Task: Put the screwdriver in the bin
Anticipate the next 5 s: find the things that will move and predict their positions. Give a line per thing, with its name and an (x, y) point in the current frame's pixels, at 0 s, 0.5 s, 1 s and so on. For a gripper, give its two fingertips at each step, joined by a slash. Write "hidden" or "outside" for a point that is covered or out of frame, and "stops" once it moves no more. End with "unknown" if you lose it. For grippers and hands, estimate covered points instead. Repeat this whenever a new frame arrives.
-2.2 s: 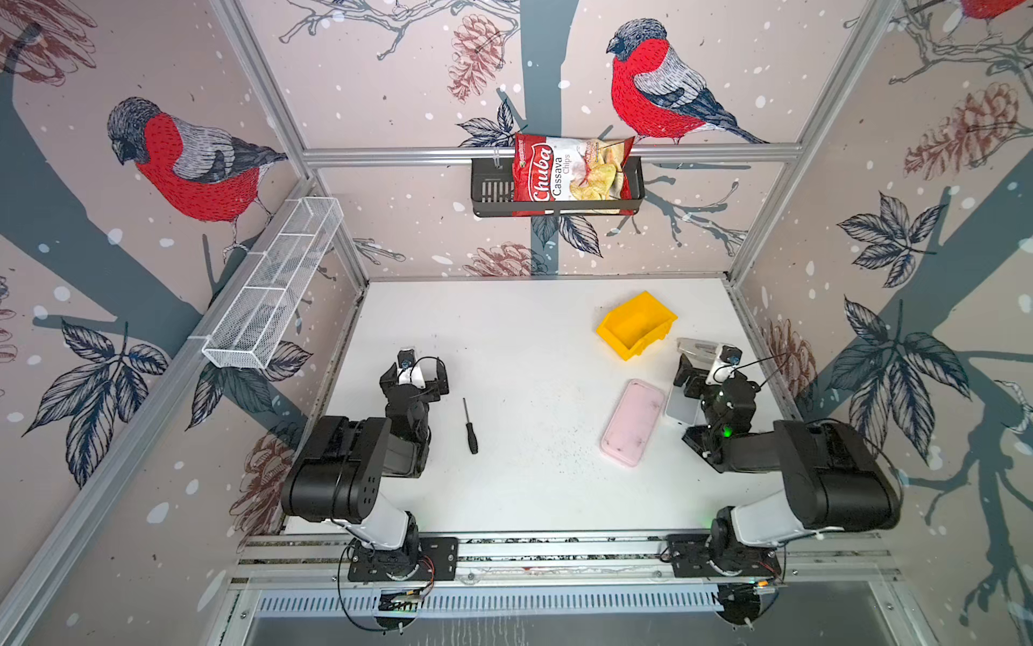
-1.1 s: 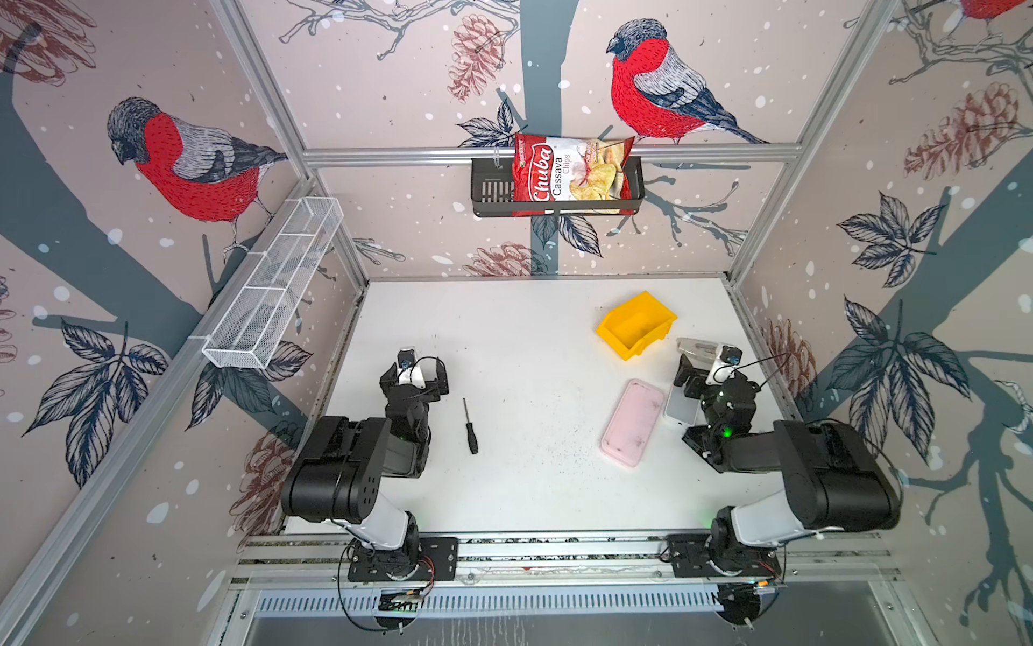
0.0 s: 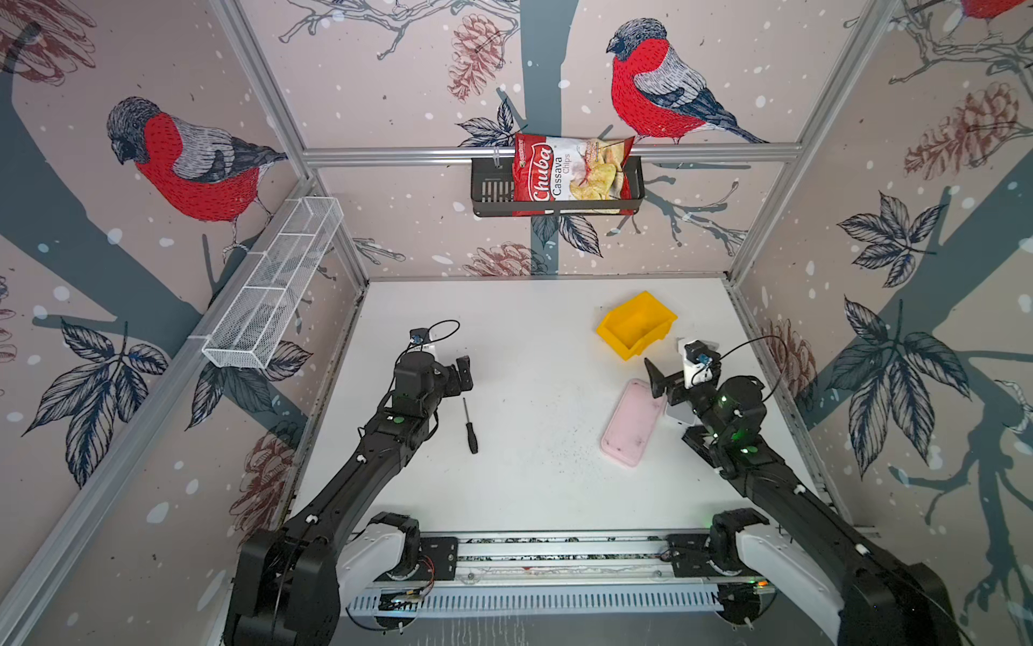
black-handled screwdriver: (470, 428) (470, 428) (470, 428) (470, 428) (470, 428) (473, 419) hidden hidden (508, 346) (534, 347) (549, 355)
left gripper: (429, 359)/(467, 357) (441, 394)/(478, 389) (451, 428)/(489, 420) (457, 437)/(489, 430) (462, 438)/(483, 434) (467, 432)/(481, 429) (473, 407)/(486, 405) (479, 381)/(490, 381) (499, 360)/(508, 361) (521, 361)/(530, 367) (537, 365)/(544, 373)
right gripper: (644, 359)/(684, 352) (597, 397)/(626, 372) (556, 430)/(575, 389) (553, 435)/(571, 391) (551, 437)/(569, 393) (550, 440)/(568, 394) (551, 417)/(576, 381) (552, 386)/(587, 364) (565, 341)/(596, 335) (552, 344)/(573, 338) (551, 349)/(560, 343)

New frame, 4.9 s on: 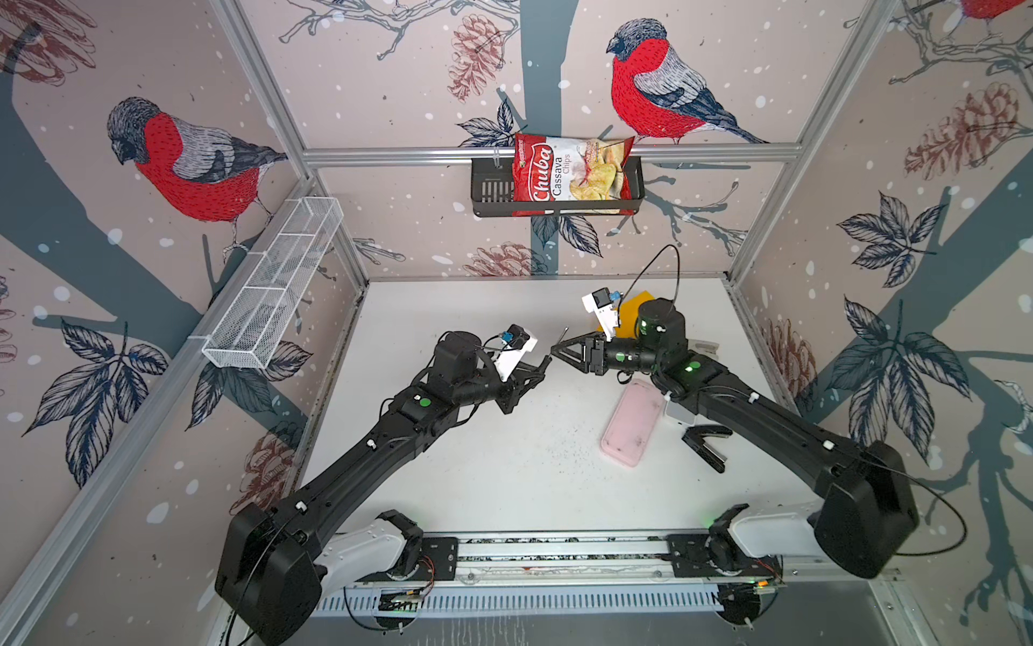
black-handled screwdriver: (549, 355) (550, 354) (563, 349) (612, 326) (644, 313) (645, 321) (642, 328) (638, 332) stops
left gripper: (537, 365)/(544, 373) (537, 365)/(546, 375) (526, 359)/(552, 388) (536, 369)/(571, 395) (553, 375)/(588, 401) (549, 378)/(585, 402) (545, 380)/(579, 404) (539, 379)/(573, 402) (515, 368)/(549, 386) (449, 363)/(492, 370) (394, 380)/(444, 376)
right gripper: (550, 349)/(560, 342) (552, 349)/(558, 344) (566, 338)/(573, 334) (615, 317)/(621, 315) (649, 307)/(654, 303) (649, 314)/(653, 309) (643, 318)/(649, 311) (642, 315)/(650, 301) (646, 308)/(657, 294) (671, 323)/(712, 325) (678, 354)/(720, 357)

